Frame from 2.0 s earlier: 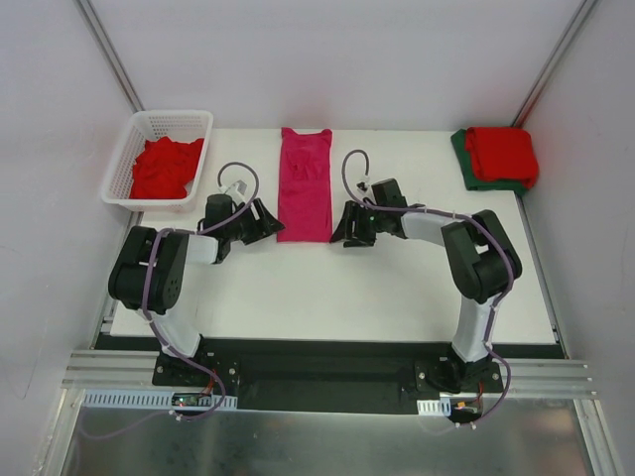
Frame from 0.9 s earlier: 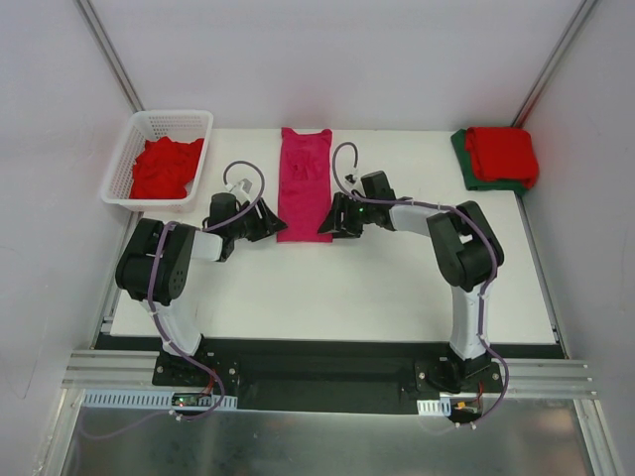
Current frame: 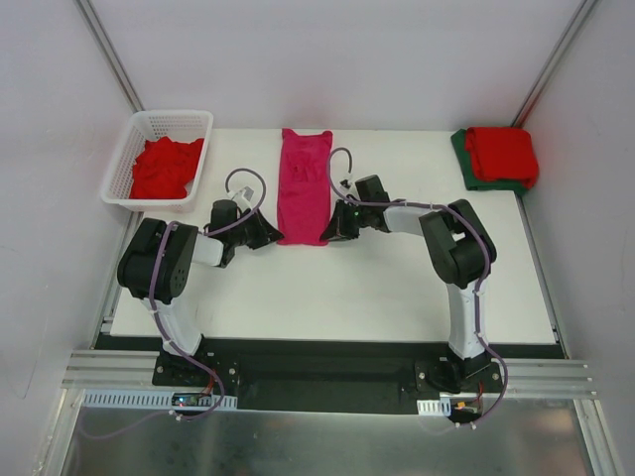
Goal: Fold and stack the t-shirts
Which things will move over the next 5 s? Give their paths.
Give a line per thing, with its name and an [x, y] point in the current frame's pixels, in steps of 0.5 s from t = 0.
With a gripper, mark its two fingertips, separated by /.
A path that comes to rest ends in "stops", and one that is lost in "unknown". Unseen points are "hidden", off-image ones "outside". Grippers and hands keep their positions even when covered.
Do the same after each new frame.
pink t-shirt: [305, 187] [307, 211] [312, 245] [316, 253] stops
robot's left gripper: [283, 235]/[283, 235] [289, 264]/[290, 264] [285, 296]/[285, 296] [274, 305]/[275, 305] [270, 297]/[284, 294] [277, 316]/[295, 314] [278, 320]/[294, 317] [277, 320]/[289, 318] [287, 318]/[297, 317] [292, 321]/[292, 320] [301, 300]/[301, 300]
robot's right gripper: [321, 240]/[322, 240] [331, 264]/[331, 264] [337, 305]/[337, 305] [347, 305]/[347, 305] [349, 297]/[349, 297] [342, 302]/[343, 302] [328, 309]/[329, 309] [329, 309]/[329, 309] [330, 308]/[330, 308] [331, 308]/[331, 308] [333, 297]/[333, 297]

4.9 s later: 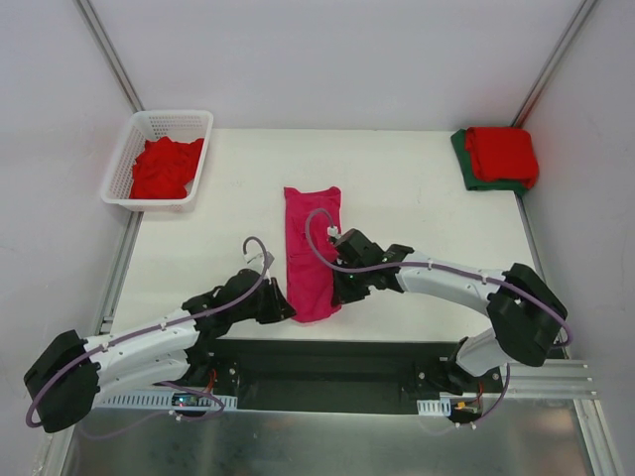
pink t-shirt: [314, 254] [314, 246] [315, 237] [315, 230] [314, 226] [315, 222] [315, 220] [315, 218] [314, 214] stops
robot's left gripper: [294, 311]/[295, 311] [302, 286]/[303, 286] [292, 267]/[292, 267] [286, 251]/[287, 251] [289, 230]/[289, 230] [288, 217]/[288, 217] [285, 202]/[286, 202] [287, 194]/[287, 194] [284, 190]/[284, 190] [277, 195]/[290, 193] [256, 172]/[283, 168]
robot's right gripper: [334, 304]/[334, 304] [334, 289]/[334, 289] [345, 268]/[345, 268] [340, 244]/[340, 244] [338, 224]/[338, 224] [337, 213]/[337, 213] [336, 200]/[336, 200] [337, 193]/[337, 193] [334, 189]/[334, 189] [331, 196]/[343, 198] [347, 186]/[363, 188]

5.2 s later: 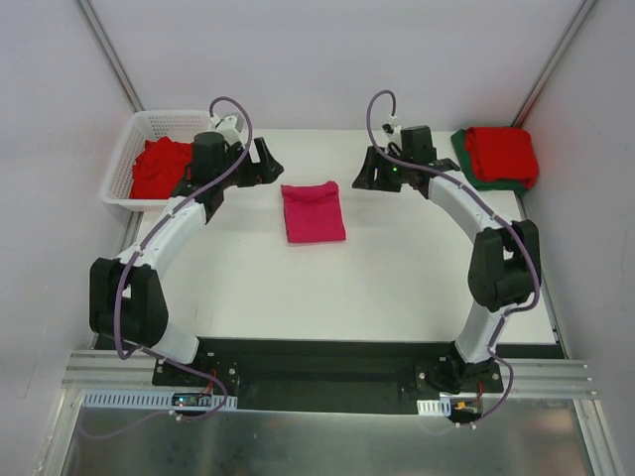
robot's left gripper: [256, 170]/[282, 167] [310, 210]/[311, 210] [315, 209]/[316, 209] [309, 206]/[309, 206] [310, 211]/[310, 211] [314, 205]/[315, 205] [318, 202]/[318, 202] [309, 181]/[310, 181] [301, 172]/[301, 172] [306, 164]/[307, 164] [323, 191]/[323, 191]
robot's right gripper: [354, 186]/[371, 187] [362, 224]/[362, 224] [339, 219]/[339, 219] [326, 216]/[326, 216] [324, 226]/[324, 226] [325, 232]/[325, 232] stops

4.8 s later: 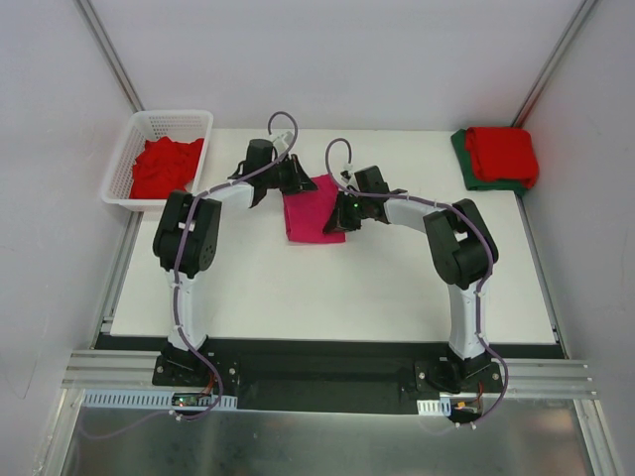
robot's left gripper: [318, 187]/[319, 187] [328, 195]/[328, 195] [334, 184]/[334, 184] [330, 179]/[331, 179] [321, 165]/[322, 165] [304, 177]/[304, 177] [303, 206]/[303, 206] [305, 221]/[305, 220] [304, 234]/[304, 234] [292, 238]/[293, 237] [275, 229]/[275, 229]

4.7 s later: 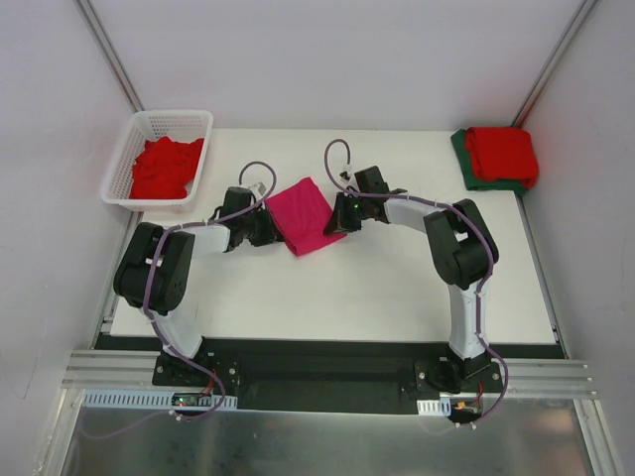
robot's left gripper: [284, 238]/[284, 238] [280, 204]/[280, 204] [313, 242]/[313, 242] [324, 242]/[325, 242] [318, 260]/[318, 260] [313, 268]/[313, 267] [306, 223]/[306, 223] [309, 213]/[309, 213] [317, 189]/[317, 189] [323, 181]/[323, 181] [324, 183]/[324, 183]
robot's right gripper: [325, 233]/[325, 233] [326, 233]/[326, 233] [326, 233]/[326, 233] [326, 233]/[326, 233] [326, 234]/[326, 234] [327, 234]/[327, 234] [337, 225]/[337, 225] [337, 245]/[337, 245] [330, 261]/[330, 261] [319, 276]/[319, 276] [302, 272]/[302, 272]

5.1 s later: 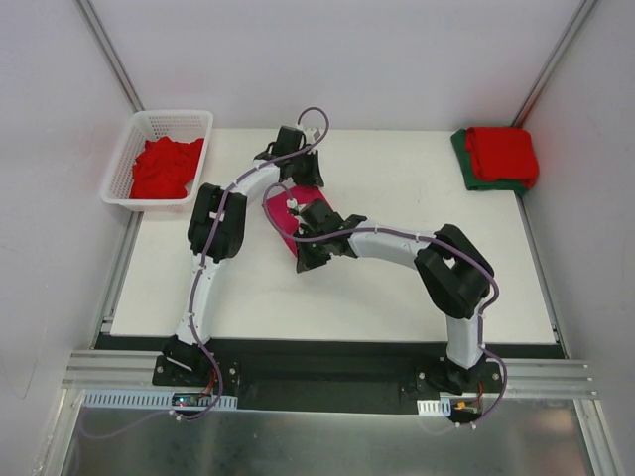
pink t-shirt: [305, 218] [303, 219] [301, 219] [296, 221] [293, 227] [297, 230] stops
robot's left gripper: [324, 184]/[324, 184] [323, 188]/[323, 188] [315, 190]/[315, 190] [307, 197]/[307, 197] [295, 209]/[295, 209] [279, 202]/[279, 201] [262, 180]/[269, 179] [245, 211]/[269, 201] [249, 227]/[271, 216] [252, 233]/[273, 221] [255, 235]/[275, 222]
robot's right gripper: [298, 270]/[298, 270] [290, 269]/[290, 269] [294, 264]/[294, 264] [312, 252]/[312, 252] [317, 250]/[317, 250] [331, 256]/[331, 256] [343, 246]/[343, 246] [343, 247]/[343, 247] [344, 247]/[345, 247] [349, 240]/[366, 238] [345, 236]/[357, 241]

